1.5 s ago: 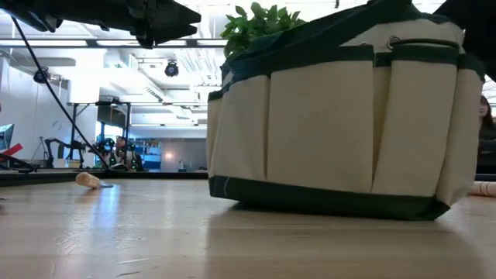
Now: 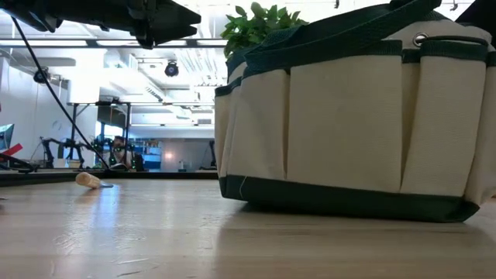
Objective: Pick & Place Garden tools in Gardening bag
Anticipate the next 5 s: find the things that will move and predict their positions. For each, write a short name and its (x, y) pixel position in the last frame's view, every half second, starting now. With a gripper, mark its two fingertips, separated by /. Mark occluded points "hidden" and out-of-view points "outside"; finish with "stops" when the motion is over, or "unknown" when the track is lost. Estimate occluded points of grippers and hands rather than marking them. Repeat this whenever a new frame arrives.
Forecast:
robot's right gripper: (443, 59)/(439, 78) (440, 37)/(433, 60) (446, 70)/(442, 89) (470, 56)/(460, 78) (491, 61)/(479, 83) outside (494, 155)/outside outside (486, 173)/outside (474, 179)/(491, 179) (474, 197)/(492, 198)

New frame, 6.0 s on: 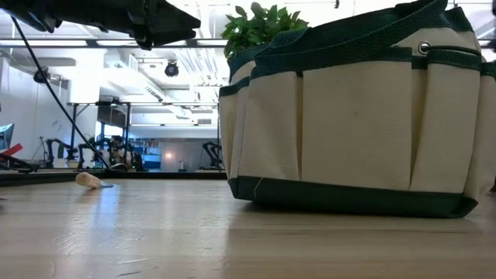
metal trowel with wooden handle: hidden hidden hidden (383, 2) hidden hidden hidden hidden (308, 1) (304, 1) (302, 1)
robot's left gripper: (196, 34)/(200, 25) (195, 36)/(200, 28) (195, 38)/(199, 30) (195, 40)/(199, 31) (195, 40)/(199, 31) (195, 39)/(199, 30) (210, 5)/outside outside outside outside outside
robot's right gripper: outside (490, 166)/(494, 165) (420, 99)/(425, 100) (375, 35)/(378, 36) outside outside outside outside outside outside outside

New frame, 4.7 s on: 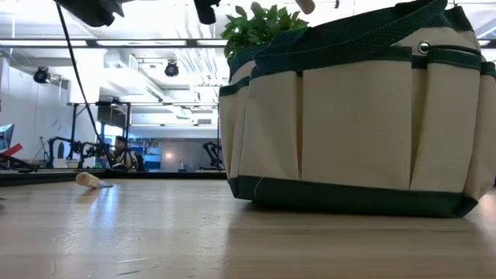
metal trowel with wooden handle: (302, 1) (302, 1) (299, 1) (285, 1) (276, 1) (280, 1) (261, 1) (224, 1) (208, 3) (223, 5) (231, 13)
robot's right gripper: outside outside outside outside outside outside outside (383, 17)/(383, 17) stops

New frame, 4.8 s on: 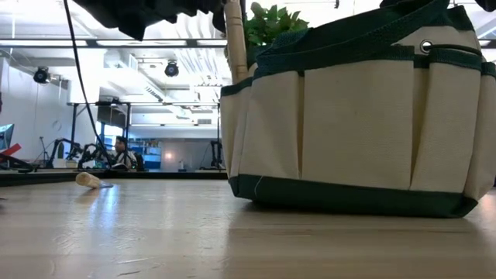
metal trowel with wooden handle: (232, 6) (229, 22) (226, 38) (229, 63) (230, 77) stops
robot's left gripper: outside outside outside (245, 15)/(245, 14) (248, 33)/(247, 33) (246, 36)/(244, 35) (254, 48)/(244, 43) (272, 51)/(243, 30) (263, 30)/(231, 5) (220, 46)/(195, 23) (183, 94)/(178, 89)

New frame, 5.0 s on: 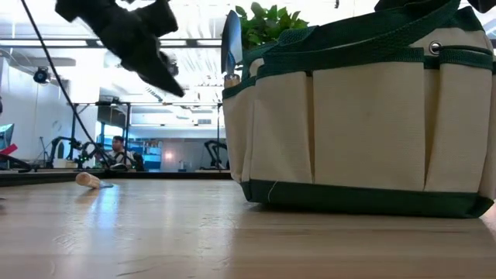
robot's left gripper: (183, 94)/(178, 89) (152, 108)/(152, 103) (135, 118)/(138, 111) (134, 119)/(137, 113) (136, 115)/(140, 109) (137, 109)/(144, 104) (137, 109)/(144, 105) (140, 105)/(145, 103) stops
robot's right gripper: (376, 23)/(376, 23) (366, 3)/(366, 4) outside outside (415, 56)/(415, 56) (431, 99)/(432, 99) (412, 105)/(413, 105) (408, 119)/(419, 122) (387, 138)/(406, 143) (373, 160)/(389, 164) (376, 176)/(393, 179)

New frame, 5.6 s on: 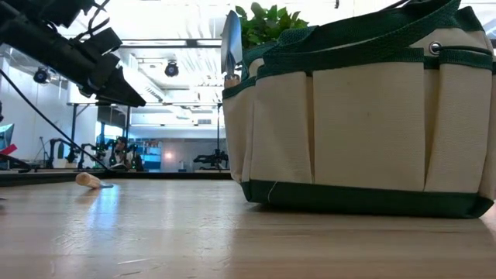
robot's right gripper: (377, 193)/(393, 195) (382, 193)/(387, 194) (383, 193)/(388, 193) (369, 169)/(374, 169) (356, 127)/(360, 128) (340, 65)/(343, 67) (338, 20)/(340, 24) outside outside outside outside

